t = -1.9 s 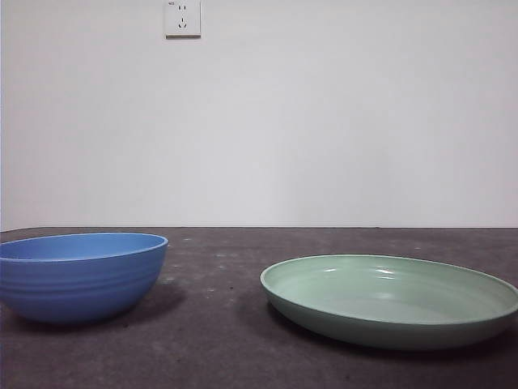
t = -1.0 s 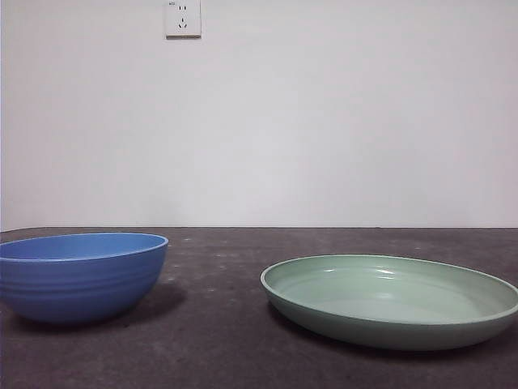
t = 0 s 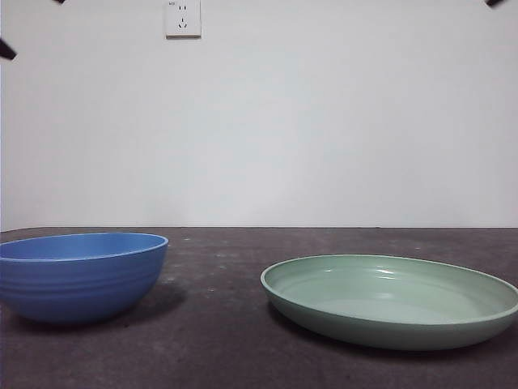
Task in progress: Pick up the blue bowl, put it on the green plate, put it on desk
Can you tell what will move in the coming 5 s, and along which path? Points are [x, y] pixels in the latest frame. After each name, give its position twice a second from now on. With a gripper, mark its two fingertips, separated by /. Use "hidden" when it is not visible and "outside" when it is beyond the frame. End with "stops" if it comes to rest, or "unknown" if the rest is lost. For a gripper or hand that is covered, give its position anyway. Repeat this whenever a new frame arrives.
blue bowl: [79, 277] [79, 277] [79, 277] [79, 277] [79, 277] [80, 266] [140, 192] [270, 149] [380, 216] [378, 249] [378, 270]
left gripper: [62, 2]/[14, 57] [65, 0]/[5, 66] [40, 134]/[0, 150] [52, 212]/[0, 222] [37, 260]/[2, 264] [22, 260]/[5, 260] [84, 190]/[72, 191] [215, 150]/[205, 152] [316, 207]/[306, 211] [321, 231]/[303, 232] [331, 213]/[287, 221]

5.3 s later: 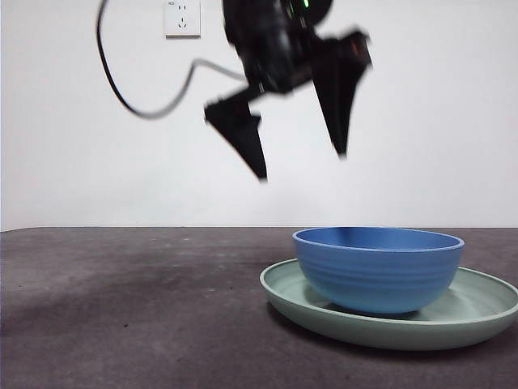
blue bowl: [379, 270] [379, 270] [379, 270] [379, 270] [379, 270] [379, 270] [379, 270] [379, 270] [372, 267] [326, 218] [282, 213]
green plate: [391, 301] [391, 301] [391, 301] [391, 301] [391, 301] [391, 301] [391, 301] [391, 301] [386, 300] [338, 246] [290, 238]
left gripper: [342, 157]/[264, 181] outside outside [84, 11]/[37, 89] [77, 0]/[29, 58] [77, 0]/[29, 55] outside outside outside outside outside
right gripper: outside outside outside outside outside [476, 129]/[516, 155] [477, 218]/[516, 238] [466, 275]/[507, 286] [465, 290]/[489, 292] [419, 238]/[433, 239] [365, 228]/[384, 236]

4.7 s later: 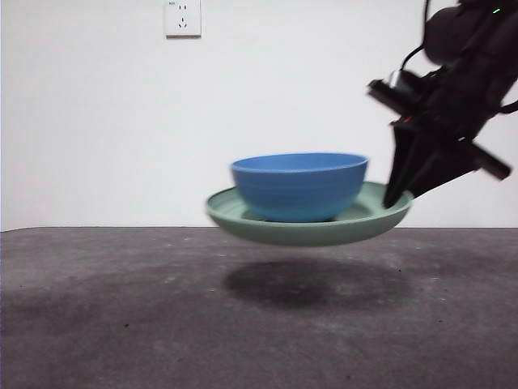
blue bowl: [299, 187] [271, 229] [253, 255] stops
green plate: [309, 212] [278, 255] [258, 281] stops
right gripper: [387, 207]/[400, 207] [351, 242]/[374, 254] [341, 217]/[378, 236] [397, 84]/[459, 115] [479, 19]/[515, 65] outside outside outside outside outside outside

